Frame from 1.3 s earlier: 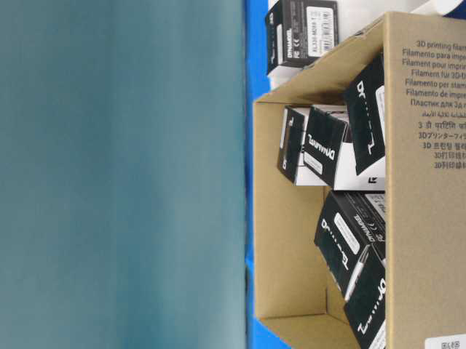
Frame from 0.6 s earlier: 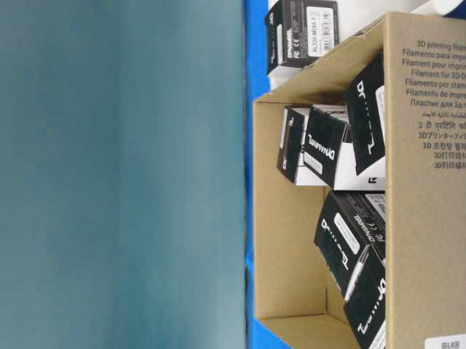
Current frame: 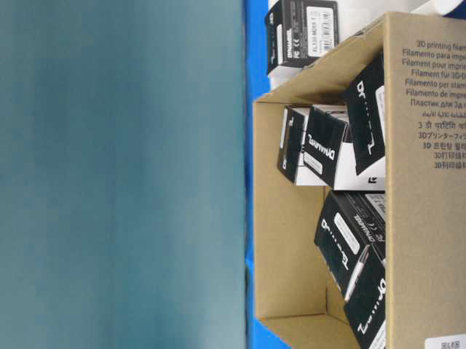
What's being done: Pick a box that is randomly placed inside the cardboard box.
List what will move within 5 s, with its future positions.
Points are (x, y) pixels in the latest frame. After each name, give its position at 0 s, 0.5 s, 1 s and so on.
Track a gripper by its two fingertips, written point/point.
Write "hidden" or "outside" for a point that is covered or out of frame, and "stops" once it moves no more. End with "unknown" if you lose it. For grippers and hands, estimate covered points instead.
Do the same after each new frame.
black and white Dynamixel box: (386, 115) (386, 115) (386, 115) (386, 115) (386, 115) (386, 115) (386, 114) (388, 110) (389, 109) (385, 106) (339, 91)
black robot gripper: outside outside outside (244, 80)/(242, 90) (294, 88)/(272, 117) (343, 85)/(306, 126) (388, 69)/(346, 112) (418, 68)/(369, 108) (429, 72)/(375, 112) (423, 70)/(371, 110) (418, 68)/(368, 108)

